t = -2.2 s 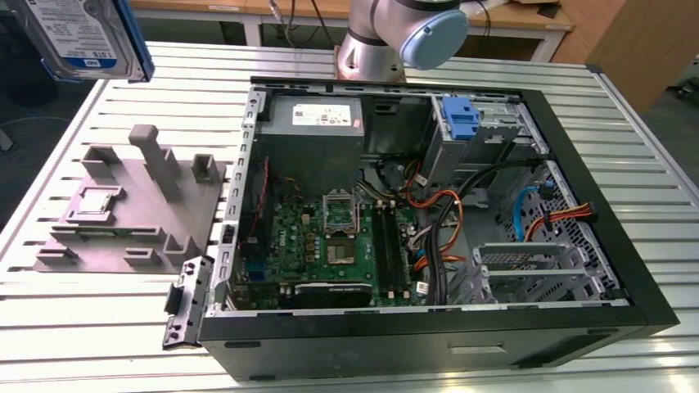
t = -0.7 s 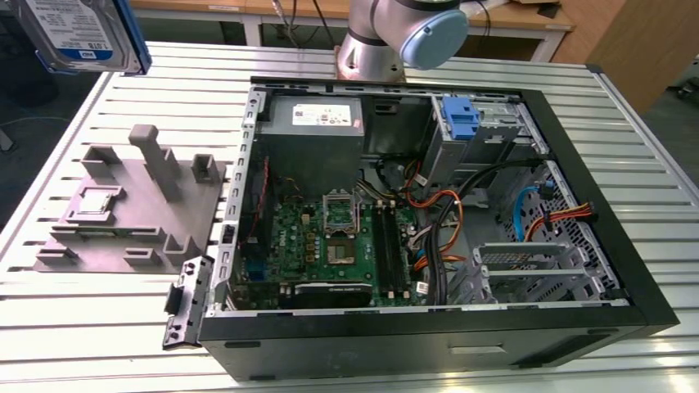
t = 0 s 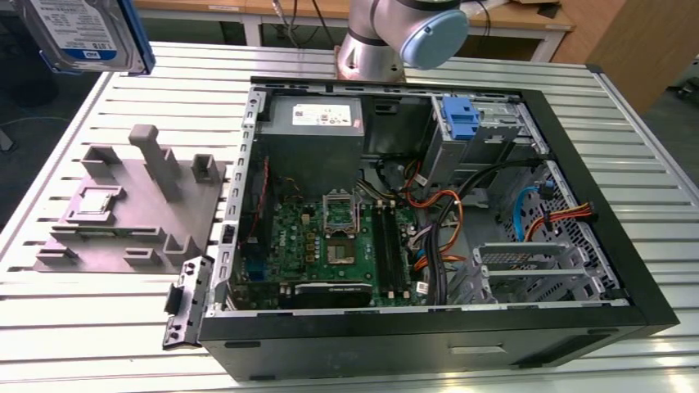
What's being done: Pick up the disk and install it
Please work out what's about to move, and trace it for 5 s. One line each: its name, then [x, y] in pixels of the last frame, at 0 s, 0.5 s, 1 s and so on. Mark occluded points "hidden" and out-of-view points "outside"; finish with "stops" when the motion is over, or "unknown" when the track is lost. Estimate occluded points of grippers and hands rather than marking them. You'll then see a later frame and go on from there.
hard disk drive in blue caddy: [84, 29] [88, 29] [90, 29] [90, 29] [93, 29] [96, 29] [99, 29] [102, 29] stops

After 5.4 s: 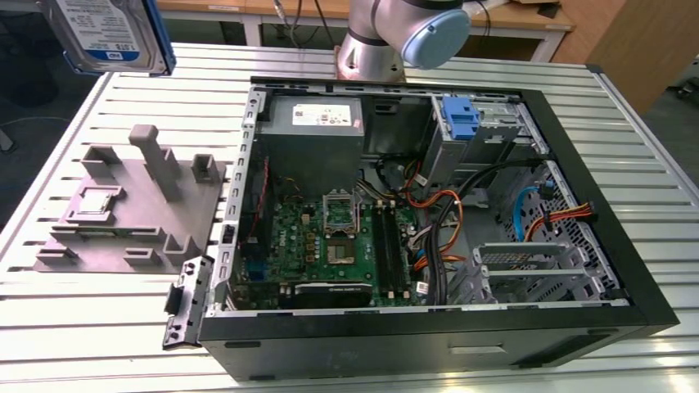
hard disk drive in blue caddy: [107, 29] [109, 29] [111, 29] [113, 29] [115, 30] [117, 31] [119, 31] [121, 31] stops

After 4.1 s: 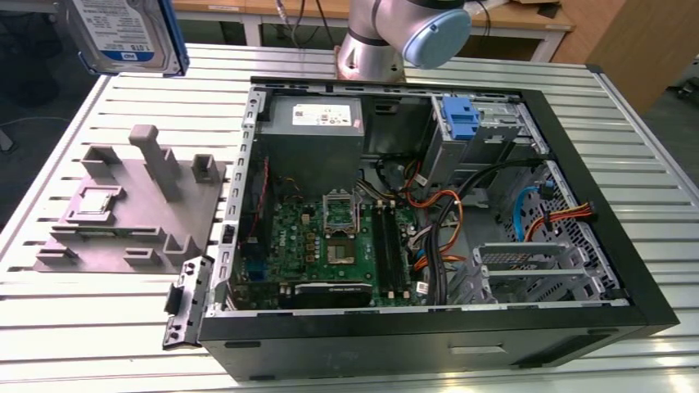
hard disk drive in blue caddy: [123, 31] [124, 31] [125, 31] [129, 31] [133, 31] [136, 31] [138, 31] stops

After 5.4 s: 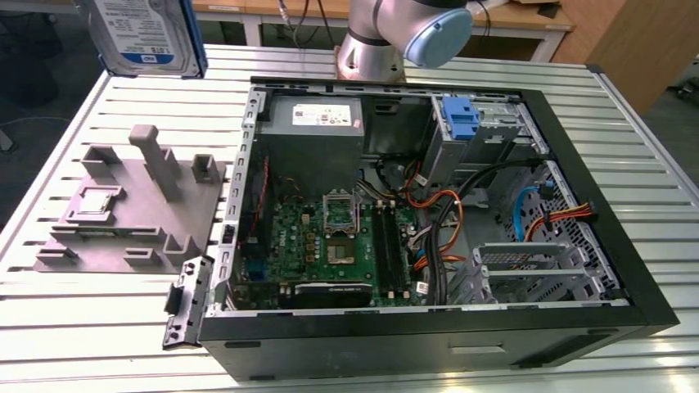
hard disk drive in blue caddy: [144, 32] [146, 32] [149, 32] [151, 32] [153, 32] [156, 32] [158, 33] stops

